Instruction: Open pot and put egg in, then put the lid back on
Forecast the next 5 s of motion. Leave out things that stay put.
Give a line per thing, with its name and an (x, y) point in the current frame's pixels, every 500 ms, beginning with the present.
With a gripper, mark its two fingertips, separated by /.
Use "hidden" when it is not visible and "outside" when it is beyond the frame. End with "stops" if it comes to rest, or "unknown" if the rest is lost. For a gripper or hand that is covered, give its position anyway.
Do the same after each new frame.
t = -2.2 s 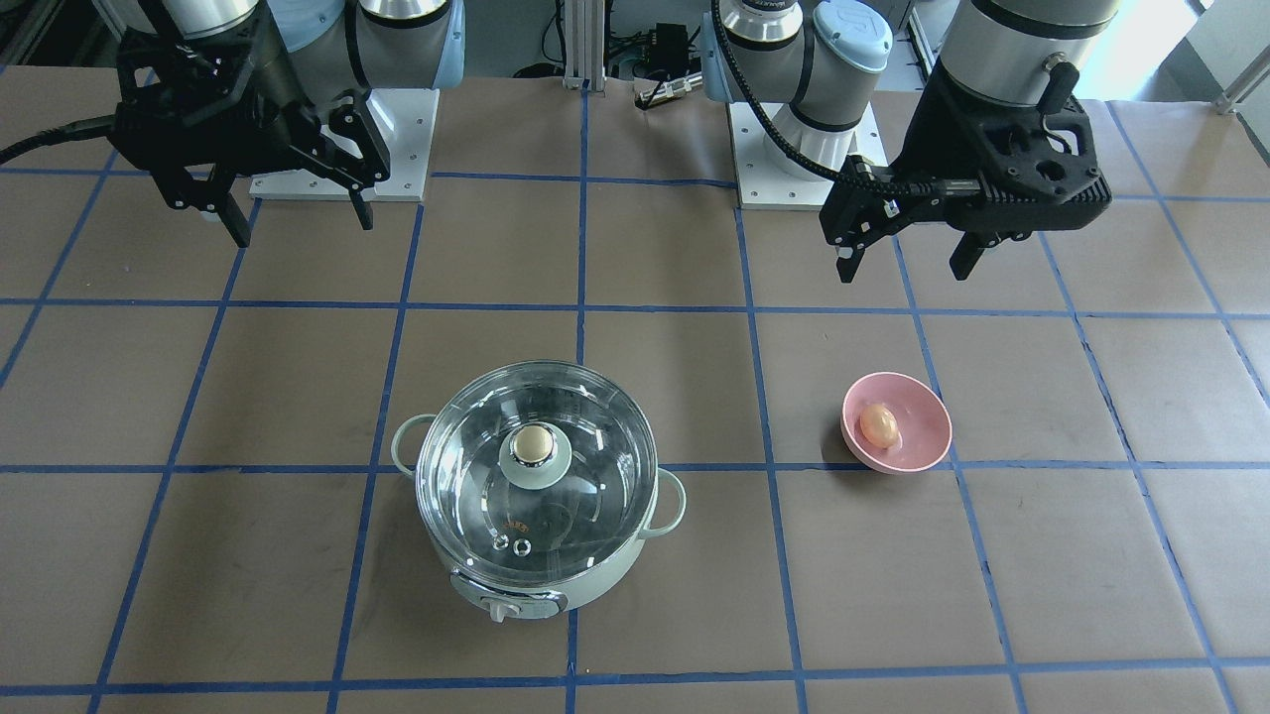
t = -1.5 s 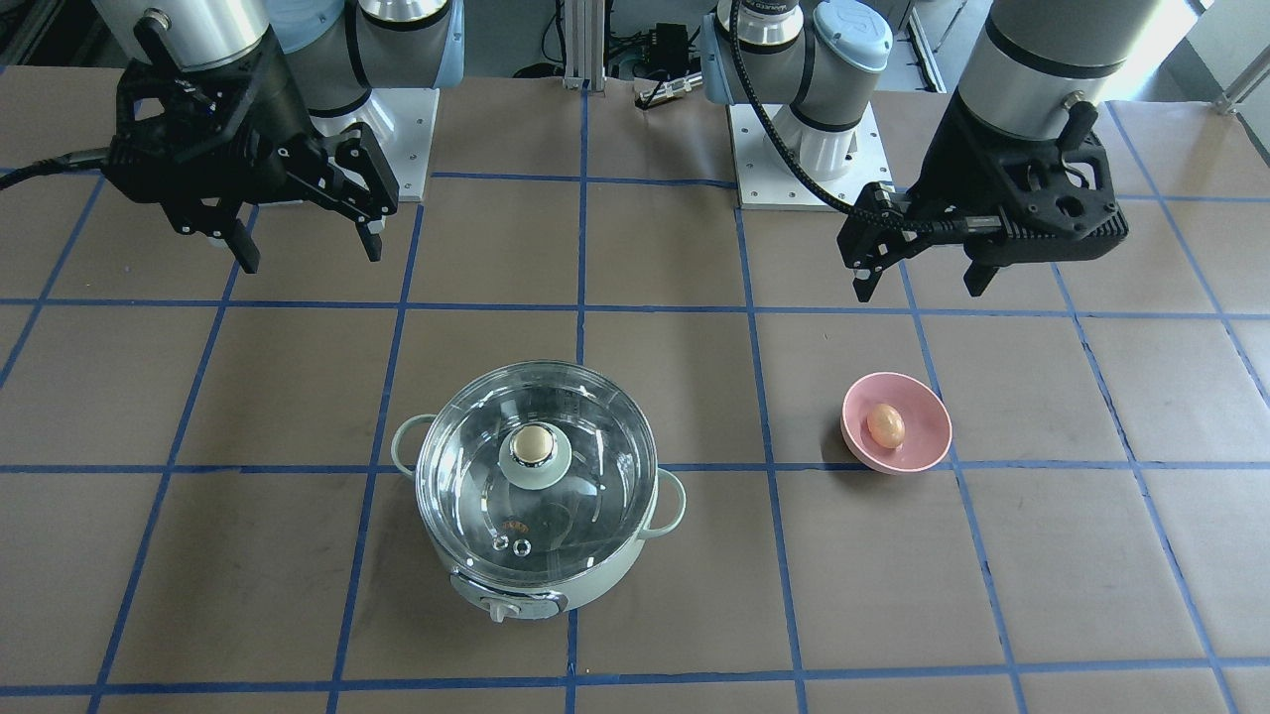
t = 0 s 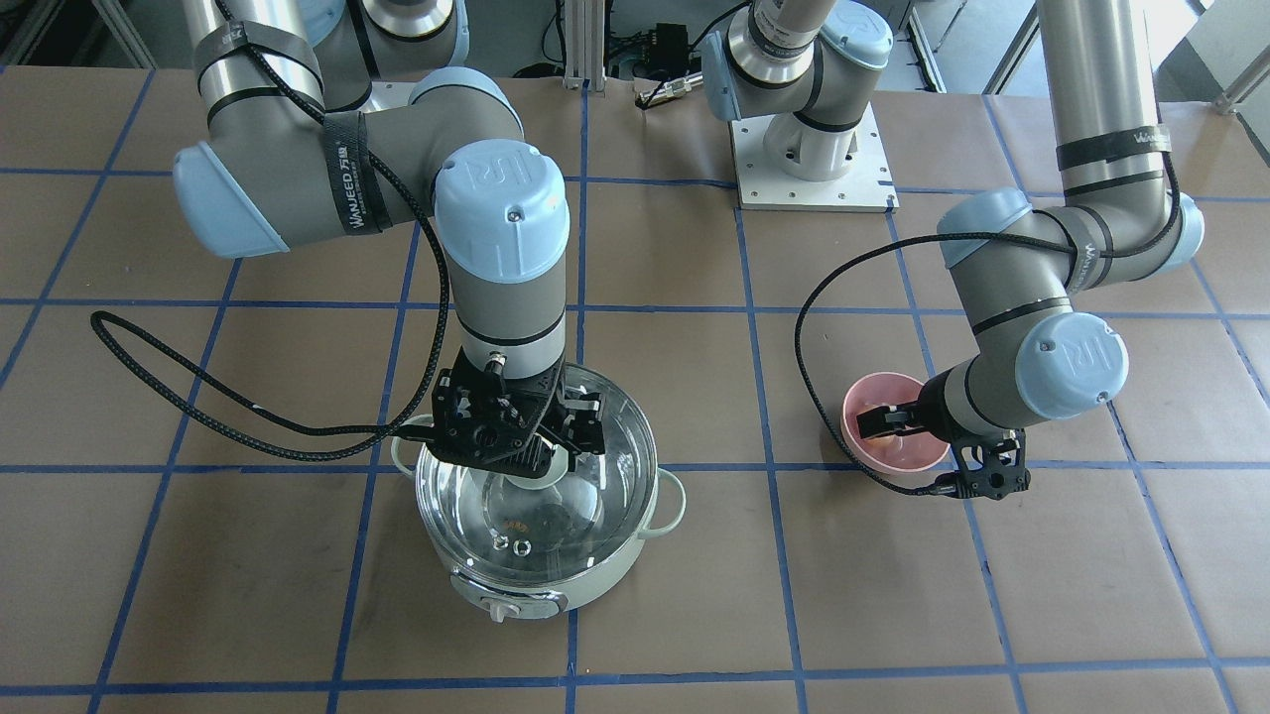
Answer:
glass pot lid: (536, 466) (539, 465) (539, 464) (438, 460) (322, 458) (195, 456) (103, 454) (87, 454) stops
brown egg: hidden hidden (889, 418) (889, 417) (883, 416) hidden hidden (883, 413) (761, 441) (638, 470) (532, 495)
robot's left gripper: (938, 422)/(870, 431) (933, 423)/(867, 430) (927, 425)/(861, 431) (921, 427)/(857, 432) (904, 428)/(865, 431) (903, 428)/(870, 430) (922, 410)/(885, 413) (874, 417)/(830, 419) (722, 475)/(675, 478) (574, 494)/(528, 495) (555, 496)/(513, 496)
robot's right gripper: (569, 468)/(481, 452) (562, 469)/(498, 458) (563, 466)/(517, 458) (503, 456)/(452, 450) (302, 454)/(245, 452) (166, 453)/(106, 459) (101, 449)/(42, 458) stops

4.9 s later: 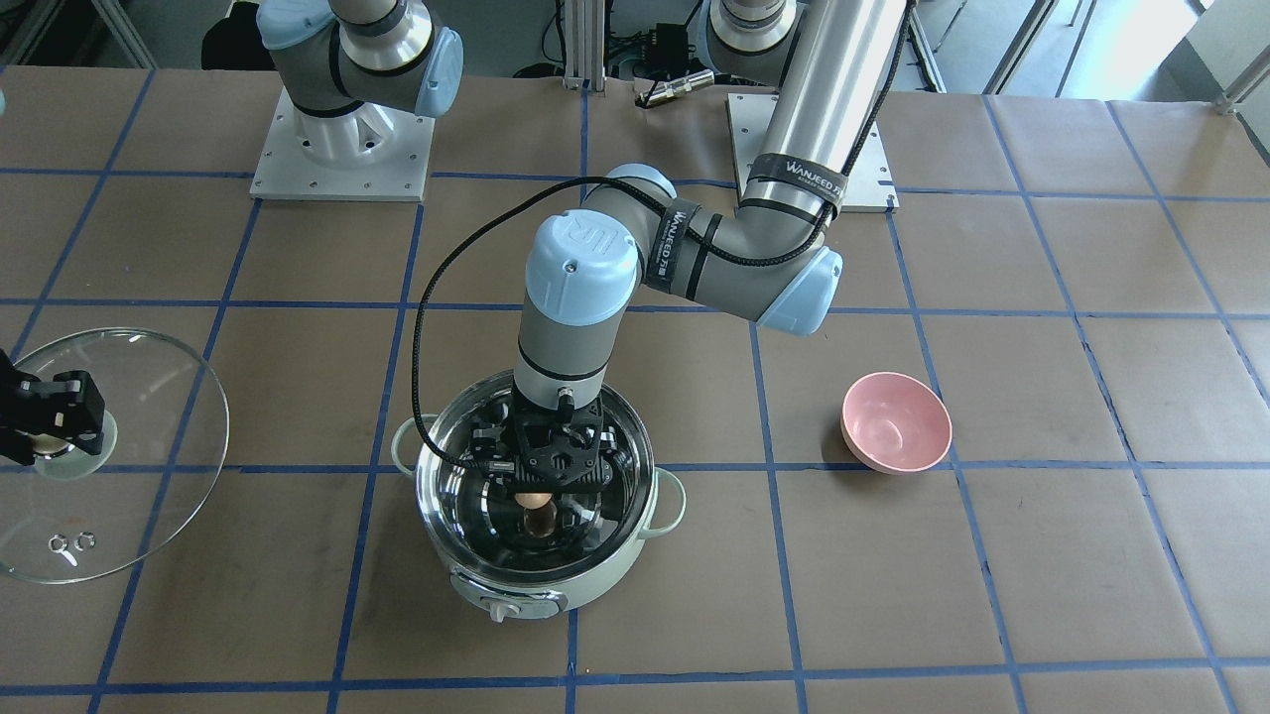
glass pot lid: (89, 454) (89, 454) (89, 454) (96, 448) (238, 441) (363, 443) (449, 452) (526, 460) (530, 458) stops
robot's left gripper: (554, 496)/(513, 496) (558, 492)/(516, 493) (565, 487)/(509, 488) (599, 402)/(512, 402) (700, 289)/(608, 291) (801, 239)/(704, 234) (850, 227)/(754, 223) stops
robot's right gripper: (95, 449)/(37, 458) (96, 449)/(38, 458) (95, 449)/(37, 457) (90, 444)/(31, 447) (230, 433)/(170, 433) (450, 425)/(394, 424) (553, 448)/(503, 445) (547, 458)/(499, 453) (549, 458)/(503, 451) stops

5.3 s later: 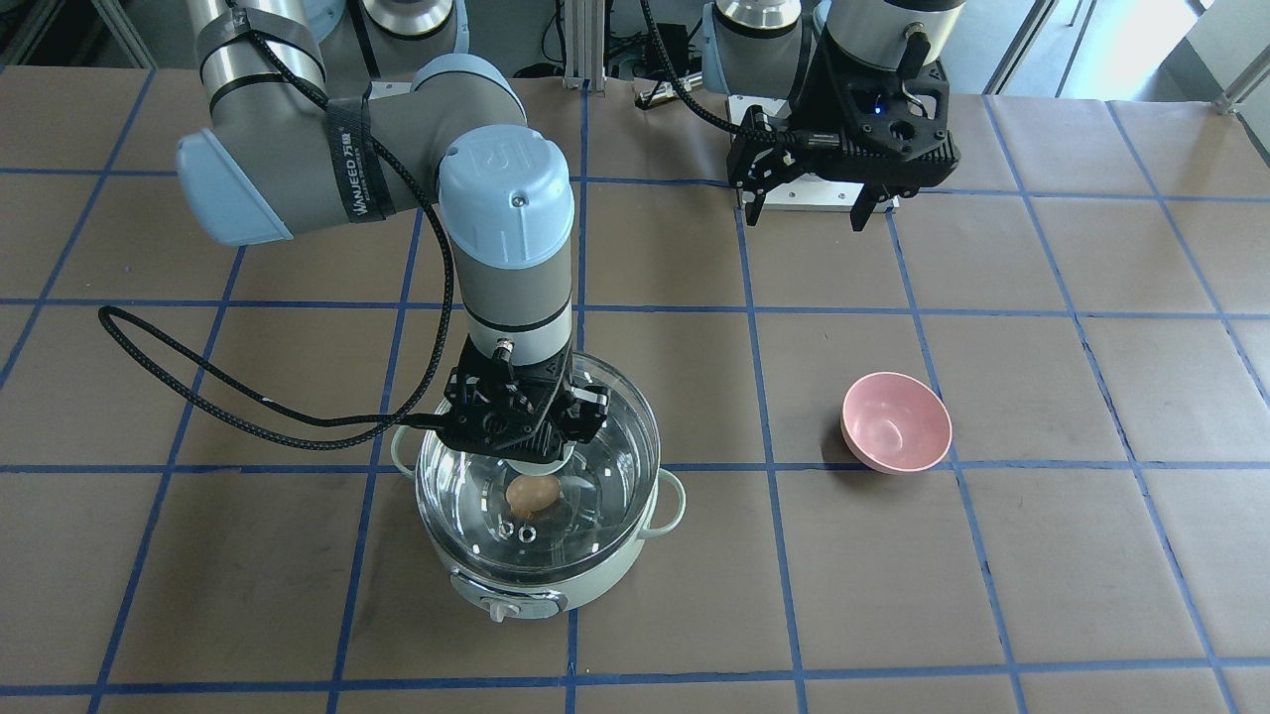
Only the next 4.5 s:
robot's right gripper: (558, 456)/(512, 449) (555, 459)/(508, 453) (552, 463)/(506, 457) (553, 465)/(506, 458) (552, 465)/(505, 459) (550, 468)/(498, 461) (534, 477)/(469, 469) (387, 386)/(297, 386) (344, 251)/(233, 259) (343, 248)/(235, 259)

